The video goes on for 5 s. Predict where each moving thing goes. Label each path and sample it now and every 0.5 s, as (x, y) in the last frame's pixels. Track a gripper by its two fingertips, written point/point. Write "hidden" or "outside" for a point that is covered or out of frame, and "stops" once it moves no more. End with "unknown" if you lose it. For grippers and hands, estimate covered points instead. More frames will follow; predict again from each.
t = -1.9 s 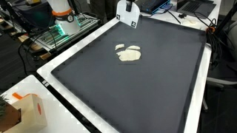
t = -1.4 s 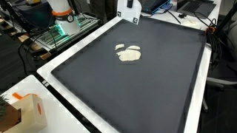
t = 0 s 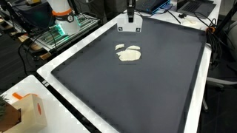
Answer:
white dough scraper: (130, 23) (121, 28) (115, 35) (117, 43) (120, 48) (122, 51) (121, 52) (119, 55) (119, 54) (121, 52) (122, 53)
gripper: (131, 22)/(131, 22) (120, 27)/(120, 27) (117, 34)/(116, 33) (120, 42)/(120, 41) (123, 47)/(122, 46) (125, 48)/(125, 47) (124, 49)/(124, 49) (122, 52)/(121, 51) (122, 51)/(121, 50) (123, 47)/(123, 46) (125, 49)/(124, 49)

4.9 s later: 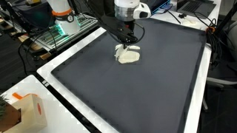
white dough scraper: (122, 52) (121, 54) (119, 56) (121, 54) (126, 51) (127, 51) (124, 52) (120, 54) (121, 53) (124, 51) (128, 43)
ragged dough strip: (120, 54) hidden hidden (120, 54) (124, 52) (125, 52) (123, 52) (121, 53) stops
gripper: (124, 48)/(124, 48) (124, 49)/(124, 49) (122, 52)/(121, 52) (124, 51)/(123, 51) (131, 48)/(131, 47) (130, 49)/(130, 48) (119, 53)/(119, 53) (122, 51)/(122, 51) (127, 49)/(126, 49) (127, 48)/(127, 48) (131, 43)/(130, 42)

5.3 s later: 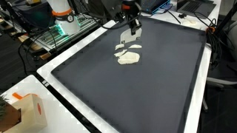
white dough scraper: (131, 35) (131, 28) (132, 21) (132, 16) (131, 13) (131, 12) (132, 13) (132, 18) (129, 24) (124, 27) (118, 32)
gripper: (133, 35)/(133, 35) (133, 23)/(133, 22) (135, 17)/(135, 16) (133, 15)/(133, 15) (132, 13)/(132, 13) (131, 11)/(132, 10) (133, 13)/(133, 12) (133, 19)/(133, 18) (129, 25)/(129, 24) (124, 28)/(124, 27) (120, 33)/(120, 32)

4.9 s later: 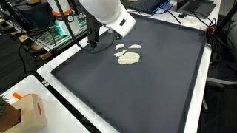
white dough scraper: (118, 32) (116, 34) (116, 35) (120, 33) (125, 28) (129, 21) (128, 20) (126, 20) (124, 21) (122, 23) (120, 24)
gripper: (120, 32)/(120, 31) (117, 36)/(117, 35) (116, 36)/(116, 36) (119, 35)/(119, 34) (122, 28)/(122, 28) (126, 20)/(126, 19) (126, 17)/(126, 17) (125, 16)/(126, 16) (122, 17)/(123, 17) (122, 18)/(122, 17) (119, 23)/(120, 22)

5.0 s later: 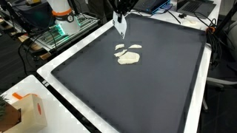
white dough scraper: (120, 24) (115, 36) (111, 42) (109, 44) (109, 45) (110, 46) (112, 46) (115, 46) (119, 43) (124, 39) (130, 34)
gripper: (119, 23)/(120, 22) (115, 35)/(116, 35) (111, 40)/(112, 40) (108, 42)/(109, 42) (109, 44)/(110, 44) (111, 46)/(112, 46) (113, 46)/(114, 47) (116, 46)/(116, 46) (122, 46)/(122, 46) (129, 43)/(129, 43) (134, 35)/(134, 35)

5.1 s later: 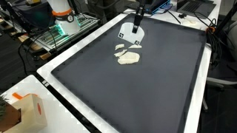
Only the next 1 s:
white dough scraper: (131, 33) (132, 27) (132, 21)
gripper: (134, 33)/(134, 33) (135, 27)/(135, 26) (134, 21)/(134, 21)

